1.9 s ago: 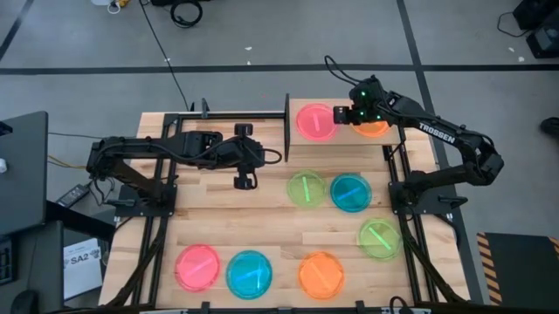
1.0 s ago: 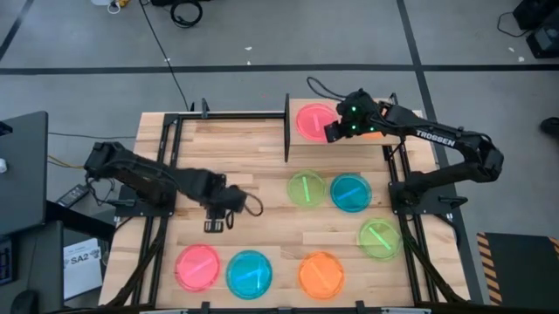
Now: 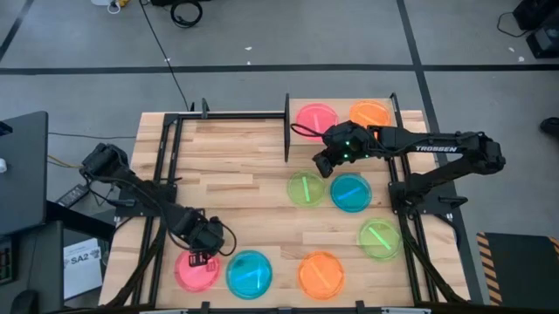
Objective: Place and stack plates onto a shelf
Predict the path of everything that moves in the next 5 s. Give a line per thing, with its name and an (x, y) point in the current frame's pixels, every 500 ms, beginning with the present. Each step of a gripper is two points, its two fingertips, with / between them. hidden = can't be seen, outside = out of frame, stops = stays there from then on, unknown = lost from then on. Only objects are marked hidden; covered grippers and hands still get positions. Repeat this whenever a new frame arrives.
pink translucent plate: (197, 268) (197, 268) (198, 268) (197, 269) (193, 271) (192, 267) (196, 261) (217, 238) (233, 217) (238, 205) (243, 193)
robot's left gripper: (202, 239)/(203, 247) (199, 243)/(200, 250) (198, 244)/(199, 248) (196, 246)/(196, 247) (192, 249)/(192, 249) (187, 243)/(187, 243) (188, 240)/(188, 241) (205, 219)/(205, 219) (221, 199)/(221, 199) (226, 185)/(227, 185) (226, 180)/(226, 181)
robot's right gripper: (313, 159)/(314, 158) (311, 159)/(313, 158) (311, 159)/(313, 158) (311, 159)/(313, 158) (311, 159)/(313, 158) (311, 159)/(313, 157) (311, 159)/(312, 157) (306, 156)/(308, 154) (299, 152)/(300, 150) (269, 166)/(271, 163) (262, 174)/(263, 171)

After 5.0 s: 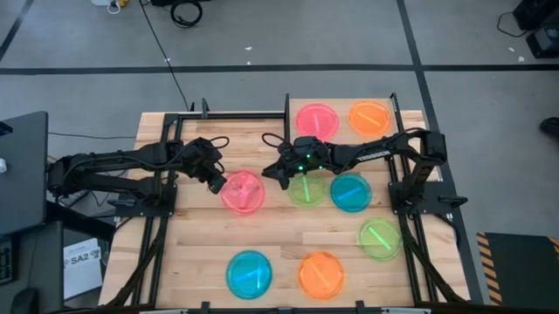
pink translucent plate: (243, 193) (243, 190) (243, 188) (243, 188) (244, 188) (246, 188) (247, 188) (249, 188) (251, 184) (268, 167) (307, 142)
robot's left gripper: (226, 180)/(226, 181) (226, 177)/(226, 178) (226, 177)/(226, 178) (226, 177)/(226, 177) (228, 176)/(228, 176) (228, 176)/(228, 176) (228, 179)/(229, 180) (227, 188)/(229, 190) stops
robot's right gripper: (262, 174)/(263, 171) (260, 178)/(261, 175) (260, 176)/(261, 173) (262, 179)/(263, 176) (263, 181)/(264, 177) (263, 179)/(264, 178) (264, 178)/(264, 178) (265, 176)/(265, 175) (266, 172)/(266, 172) (282, 154)/(282, 153) (332, 118)/(333, 118)

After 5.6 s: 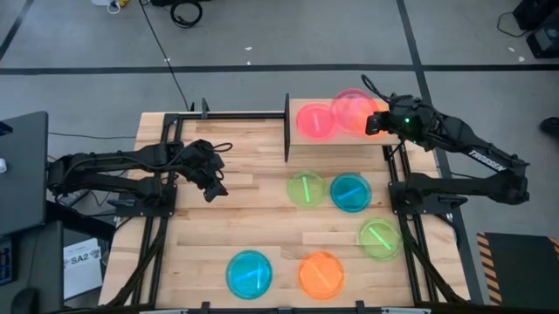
pink translucent plate: (355, 112) (369, 110) (374, 112) (375, 111) (376, 110) (372, 112) (370, 114) (369, 116) (368, 117) (367, 119) (363, 120)
robot's right gripper: (375, 114)/(375, 114) (389, 113)/(389, 113) (392, 115)/(392, 115) (393, 114)/(393, 114) (393, 116)/(393, 116) (390, 114)/(390, 114) (387, 115)/(387, 115) (387, 119)/(387, 119) (385, 120)/(387, 121) (383, 120)/(389, 121) (378, 117)/(385, 118)

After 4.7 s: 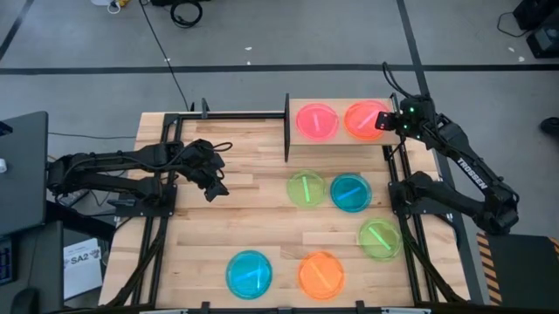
blue translucent plate: (249, 275) (249, 275) (249, 275) (249, 275) (249, 275) (249, 275) (249, 275) (248, 275) (248, 275) (250, 274) (256, 266)
robot's left gripper: (227, 190)/(228, 194) (227, 190)/(228, 194) (227, 191)/(229, 194) (228, 207)/(229, 212) (228, 230)/(229, 235) (234, 243)/(236, 248) (238, 249)/(240, 253) (237, 252)/(239, 257) (237, 255)/(238, 256) (239, 256)/(239, 256) (246, 246)/(246, 246)
robot's right gripper: (382, 119)/(389, 121) (380, 117)/(387, 118) (368, 124)/(373, 124) (351, 139)/(356, 138) (332, 162)/(332, 160) (326, 186)/(324, 183) (319, 198)/(318, 194) (318, 199)/(316, 195) (318, 199)/(316, 194) (317, 195)/(315, 191) (317, 194)/(315, 190)

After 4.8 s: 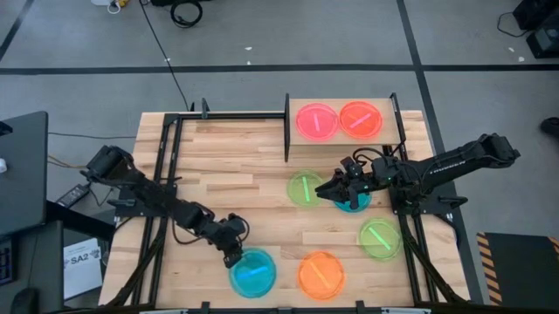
blue translucent plate: (252, 273) (261, 256) (269, 235) (273, 222) stops
robot's left gripper: (242, 252)/(242, 252) (251, 235)/(251, 235) (257, 216)/(257, 216) (259, 202)/(259, 202) (260, 199)/(260, 199) (256, 203)/(256, 203) stops
robot's right gripper: (317, 194)/(315, 190) (315, 189)/(315, 185) (312, 188)/(312, 184) (300, 198)/(301, 194) (293, 206)/(294, 203) stops

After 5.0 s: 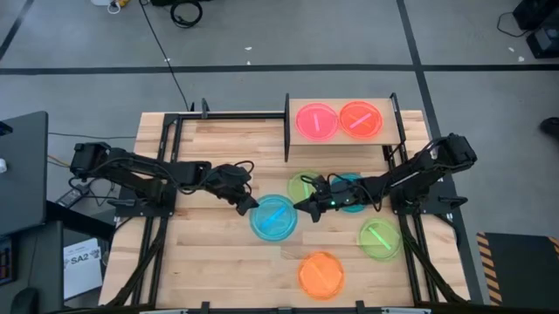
blue translucent plate: (273, 218) (274, 217) (277, 217) (285, 199) (302, 163) (318, 128) (321, 110) (317, 114) (316, 117) stops
robot's left gripper: (256, 202)/(259, 205) (254, 200)/(256, 204) (244, 202)/(246, 205) (237, 202)/(240, 206) stops
robot's right gripper: (294, 206)/(294, 206) (293, 205)/(294, 205) (293, 205)/(293, 205) (299, 187)/(299, 187) (319, 152)/(320, 152) (341, 122)/(341, 122) (343, 107)/(343, 107) (338, 112)/(338, 112) stops

